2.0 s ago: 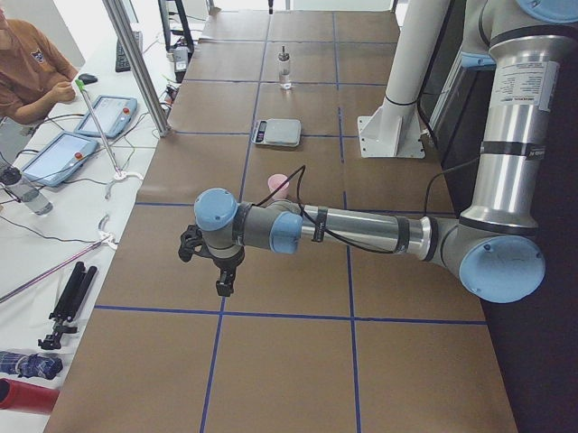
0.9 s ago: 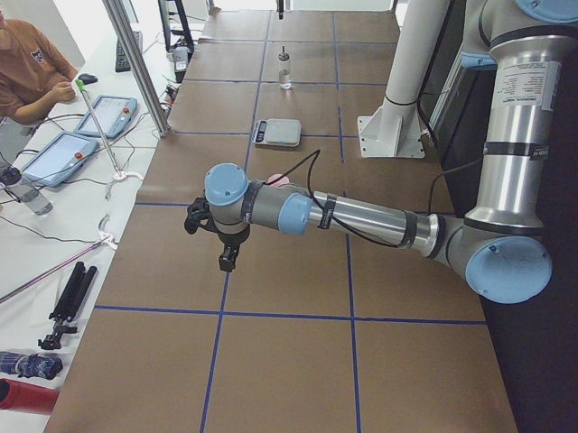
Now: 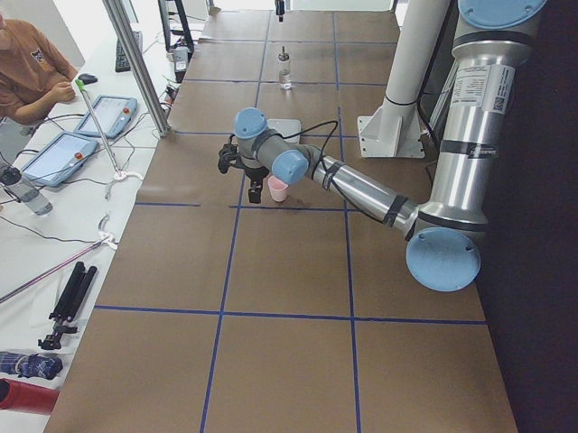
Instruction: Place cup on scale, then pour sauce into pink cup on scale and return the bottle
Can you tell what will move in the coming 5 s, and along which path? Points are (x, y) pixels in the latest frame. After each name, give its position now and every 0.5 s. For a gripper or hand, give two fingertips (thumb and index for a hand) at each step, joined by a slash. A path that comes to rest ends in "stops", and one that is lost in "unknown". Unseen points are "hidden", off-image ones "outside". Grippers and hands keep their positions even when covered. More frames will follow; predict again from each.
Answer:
pink cup: (278, 188) (278, 188) (278, 188) (278, 188) (278, 186) (279, 184) (280, 163) (281, 138) (282, 114) (283, 117) (283, 119)
robot's left gripper: (258, 201)/(264, 178) (270, 188)/(274, 168) (271, 194)/(274, 175) (275, 198)/(278, 181) (278, 196)/(279, 187) (279, 191)/(279, 190) (276, 167)/(276, 167) (280, 132)/(280, 131) (281, 120)/(281, 119) stops

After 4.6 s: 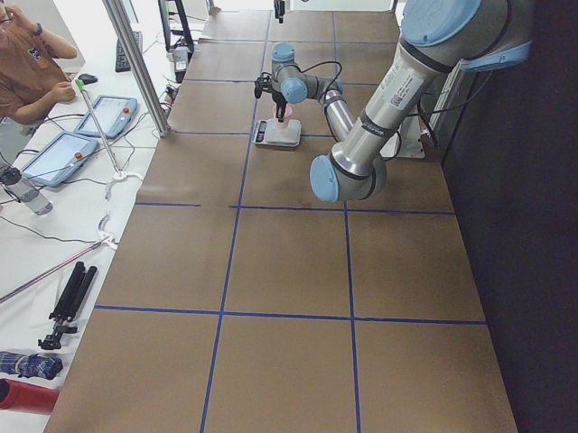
robot's left gripper: (282, 122)/(282, 122) (284, 124)/(284, 123) (282, 124)/(282, 124) (281, 125)/(281, 125) (281, 125)/(281, 124) (280, 124)/(281, 122) (279, 124)/(281, 116) (278, 119)/(281, 107) (277, 120)/(280, 107) (277, 121)/(280, 107) (276, 128)/(279, 114)
robot's right gripper: (284, 25)/(280, 21) (284, 25)/(280, 21) (284, 25)/(280, 21) (284, 25)/(280, 21) (284, 25)/(280, 21) (284, 25)/(280, 21) (284, 25)/(281, 22) (282, 27)/(279, 24) (287, 34)/(283, 34) (294, 47)/(289, 46) (302, 68)/(296, 64)

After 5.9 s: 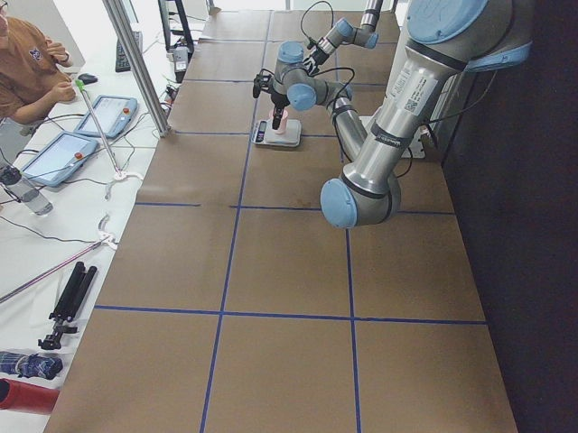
hand on the left: (70, 84)/(75, 91) (70, 84)/(75, 91) (70, 84)/(75, 91) (66, 88)/(71, 93) (61, 93)/(65, 97) (55, 98)/(60, 100) (54, 99)/(59, 100) (54, 99)/(59, 100) (54, 99)/(59, 99) outside outside
hand on the right: (63, 51)/(67, 60) (67, 58)/(71, 66) (71, 66)/(75, 73) (73, 67)/(75, 75) (74, 67)/(75, 75) (75, 67)/(74, 75) outside outside outside outside outside
robot's left gripper: (275, 129)/(279, 116) (271, 137)/(275, 124) (265, 148)/(270, 135) (263, 155)/(268, 142) stops
robot's right gripper: (304, 83)/(301, 75) (300, 81)/(299, 72) (295, 76)/(295, 67) (294, 77)/(294, 69) (293, 79)/(293, 70) (293, 80)/(293, 71) (292, 83)/(292, 73) (291, 82)/(291, 73) (289, 83)/(289, 73) (287, 83)/(288, 74) (285, 85)/(285, 75)

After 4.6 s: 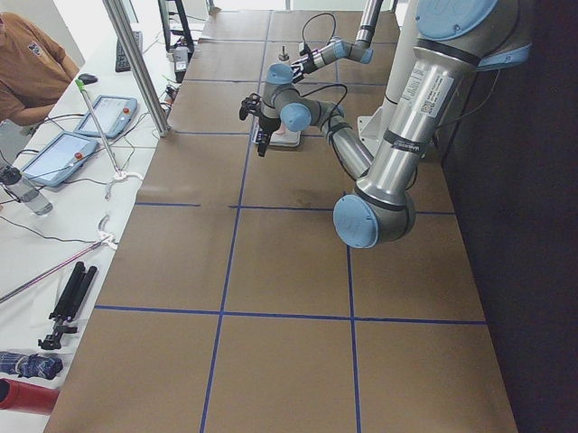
clear glass sauce bottle: (284, 70) (284, 70) (284, 70) (284, 70) (282, 71) (281, 74) (280, 81) (280, 84) hidden hidden hidden
robot's right gripper: (287, 83)/(288, 74) (284, 85)/(285, 75) (283, 85)/(284, 75) (282, 84)/(282, 76) (278, 81)/(278, 73) (275, 88)/(274, 79) (272, 98)/(272, 88) (272, 101)/(271, 90) (272, 99)/(271, 87) stops

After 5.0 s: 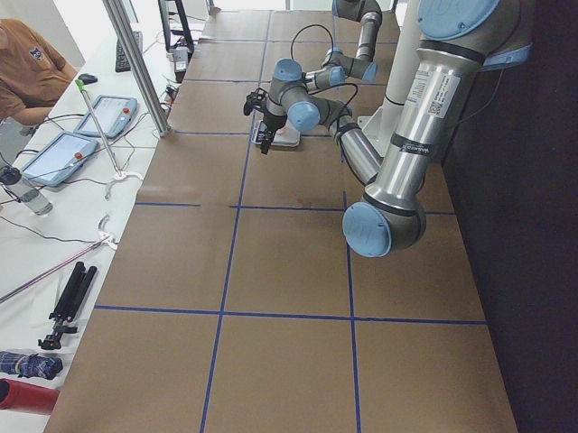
clear glass sauce bottle: hidden hidden hidden hidden hidden (275, 85) (273, 82) (271, 80) (270, 78) stops
robot's right gripper: (274, 98)/(272, 84) (274, 96)/(271, 82) (274, 96)/(271, 82) (274, 96)/(271, 82) (273, 94)/(270, 81) (272, 93)/(269, 80) (270, 89)/(266, 77) (267, 85)/(263, 73) (266, 81)/(262, 71) (265, 78)/(261, 68) (265, 76)/(261, 66)

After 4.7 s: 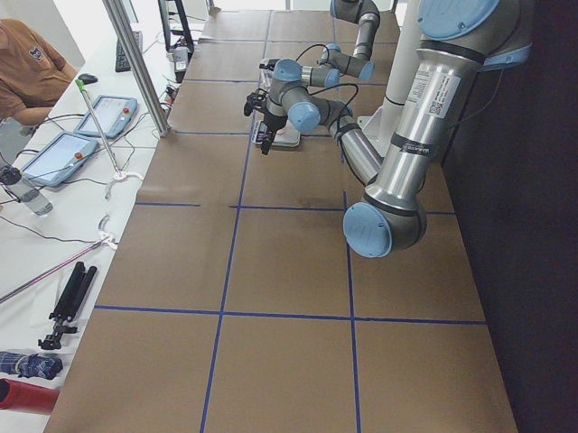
clear glass sauce bottle: (268, 76) (268, 74) (268, 73) (269, 71) (270, 69) (271, 67) (275, 64) (277, 64) (280, 65) stops
robot's right gripper: (265, 77)/(261, 68) (265, 74)/(261, 66) (264, 73)/(261, 64) (264, 71)/(261, 62) (264, 68)/(261, 60) (265, 67)/(261, 58) (267, 69)/(263, 58) (269, 75)/(266, 62) (272, 82)/(269, 68) (276, 83)/(274, 70) (279, 79)/(278, 68)

